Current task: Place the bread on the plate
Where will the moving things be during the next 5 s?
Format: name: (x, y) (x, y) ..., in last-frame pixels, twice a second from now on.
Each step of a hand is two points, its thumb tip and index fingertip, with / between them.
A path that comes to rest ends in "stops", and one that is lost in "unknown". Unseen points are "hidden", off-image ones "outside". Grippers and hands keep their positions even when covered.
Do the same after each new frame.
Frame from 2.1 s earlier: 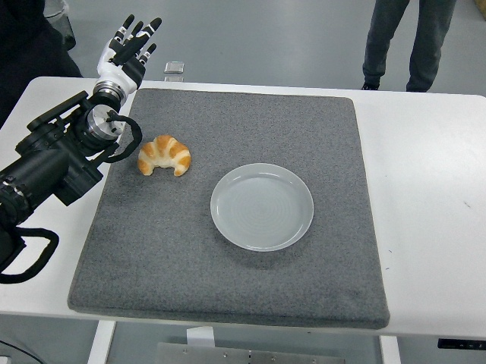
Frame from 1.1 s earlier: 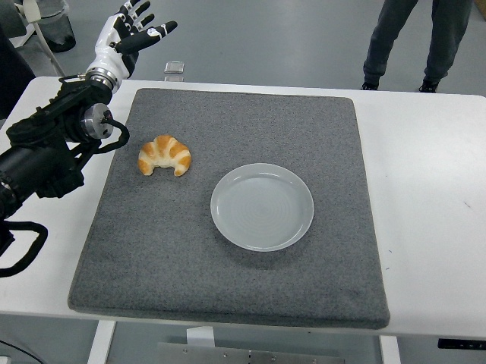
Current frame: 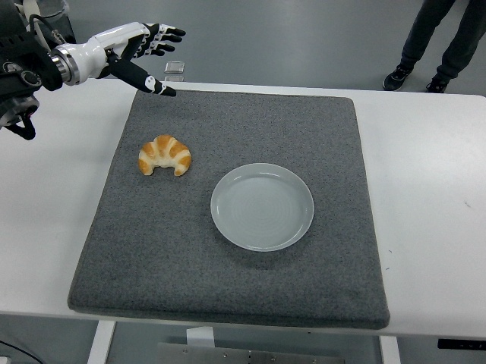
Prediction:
croissant bread: (164, 155) (164, 155) (164, 155) (164, 155) (164, 155) (164, 155) (165, 152) (166, 151) (166, 150) (169, 139) (172, 98)
black and white robot hand: (175, 94)/(185, 33) (160, 133)/(178, 79) (166, 158)/(190, 109) (165, 170)/(188, 122) (166, 175)/(190, 130) (174, 171)/(194, 130) (174, 168)/(193, 132) (175, 166)/(192, 142) (174, 163)/(191, 147) (177, 152)/(194, 137) (182, 112)/(199, 94)

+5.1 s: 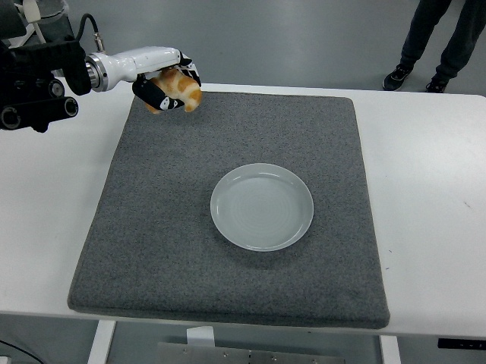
croissant bread: (173, 89) (177, 28) hidden (246, 0) (269, 44) (307, 116) (288, 163) (268, 195) (263, 204) stops
black and white robot hand: (183, 104)/(200, 86) (188, 42)/(208, 23) outside (259, 6)/(286, 0) (279, 55)/(307, 47) (312, 133)/(342, 121) (291, 177)/(319, 169) (271, 206)/(297, 200) (266, 216)/(291, 210) (265, 218)/(290, 212) (264, 217)/(293, 209)

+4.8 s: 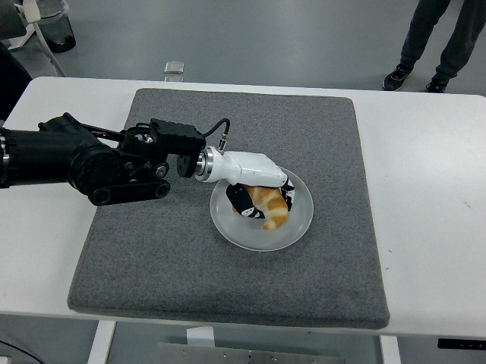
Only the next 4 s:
black and white robot hand: (264, 217)/(289, 211) (264, 218)/(299, 206) (264, 217)/(315, 191) (278, 195)/(335, 158) (299, 156)/(349, 101) (309, 107)/(340, 38) (286, 41)/(267, 0) (233, 14)/(209, 0) (175, 15)/(147, 3)

